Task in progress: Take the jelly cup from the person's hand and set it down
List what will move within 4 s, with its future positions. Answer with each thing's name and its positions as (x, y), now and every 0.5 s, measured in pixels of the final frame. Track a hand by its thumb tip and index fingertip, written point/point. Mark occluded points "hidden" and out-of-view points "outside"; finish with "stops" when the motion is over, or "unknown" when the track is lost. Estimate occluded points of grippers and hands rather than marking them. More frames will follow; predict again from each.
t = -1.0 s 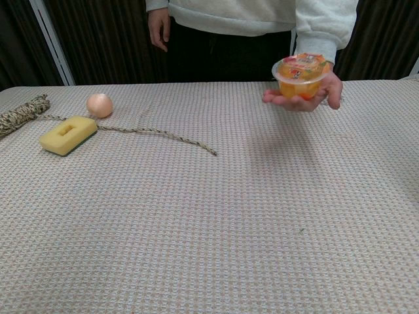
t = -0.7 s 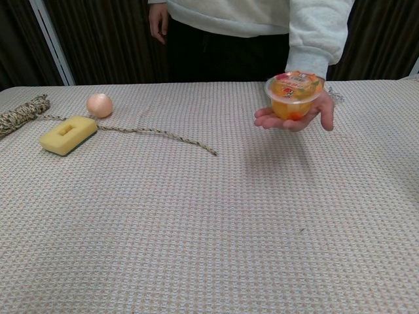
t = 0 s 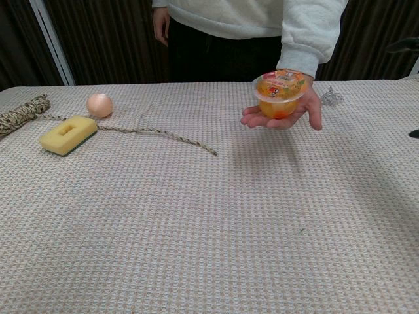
orange jelly cup: (280, 94) (278, 97) (278, 99) (277, 99) (276, 97) (287, 87) (355, 99) (384, 165) (365, 182)
five-fingered robot hand: (409, 135)/(386, 50) (301, 103)/(280, 38) (263, 111)/(247, 56) (264, 114)/(252, 68) (266, 110)/(257, 77) (277, 101)/(269, 65) (345, 115)/(331, 75) (378, 179)/(360, 136) (372, 192)/(348, 134)
human hand on the right: (318, 129)/(267, 126) (316, 133)/(265, 130) (316, 135)/(261, 133) (310, 137)/(257, 131) (308, 139)/(255, 134) (311, 138)/(253, 135) (309, 138)/(253, 138) (309, 135)/(254, 136) (308, 134)/(254, 135)

